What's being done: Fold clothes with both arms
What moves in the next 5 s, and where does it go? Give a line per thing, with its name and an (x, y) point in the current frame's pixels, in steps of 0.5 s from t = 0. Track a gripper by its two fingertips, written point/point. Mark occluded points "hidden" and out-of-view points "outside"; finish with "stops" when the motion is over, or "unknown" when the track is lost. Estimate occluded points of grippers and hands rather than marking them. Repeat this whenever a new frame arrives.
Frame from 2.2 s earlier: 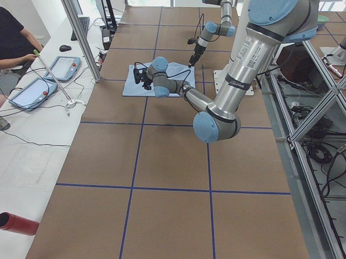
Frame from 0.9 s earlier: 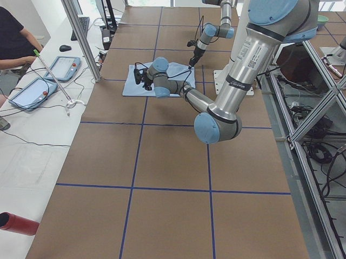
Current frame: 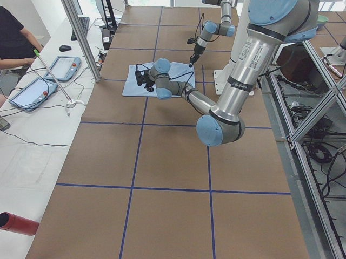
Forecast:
light blue shirt: (160, 80) (160, 80) (160, 80) (160, 80) (160, 80) (160, 80) (160, 79) (161, 79) (172, 78) (170, 79) (168, 79)
robot's left gripper: (145, 88)/(144, 83) (169, 87)/(167, 82) (192, 92)/(188, 87) (197, 95)/(193, 90) (198, 96)/(195, 91) (198, 97)/(195, 92) (196, 94)/(196, 93) (197, 86)/(197, 86) (209, 75)/(209, 75) (195, 65)/(195, 65) (177, 68)/(177, 68)
robot's right gripper: (190, 67)/(190, 67) (190, 66)/(191, 66) (191, 65)/(191, 65) (191, 65)/(191, 65) (191, 65)/(191, 65) (191, 65)/(191, 65) (191, 66)/(191, 65) (192, 64)/(193, 64) (204, 57)/(204, 57) (194, 49)/(194, 49) (176, 52)/(176, 52)

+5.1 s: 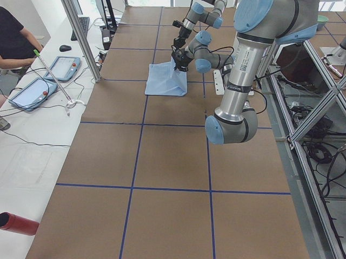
robot's left gripper: (175, 69)/(175, 69) (162, 76)/(162, 76) (140, 88)/(140, 87) (133, 92)/(132, 86) (133, 107)/(134, 101) (123, 139)/(127, 132) (129, 156)/(133, 147) (137, 164)/(144, 146) (147, 172)/(151, 154) (156, 181)/(159, 162) (163, 187)/(165, 167)
robot's right gripper: (174, 53)/(175, 53) (164, 56)/(165, 56) (149, 62)/(150, 62) (139, 52)/(144, 50) (143, 30)/(147, 27) (154, 11)/(155, 7) (163, 5)/(164, 1) (163, 7)/(165, 3) (166, 10)/(167, 6) stops

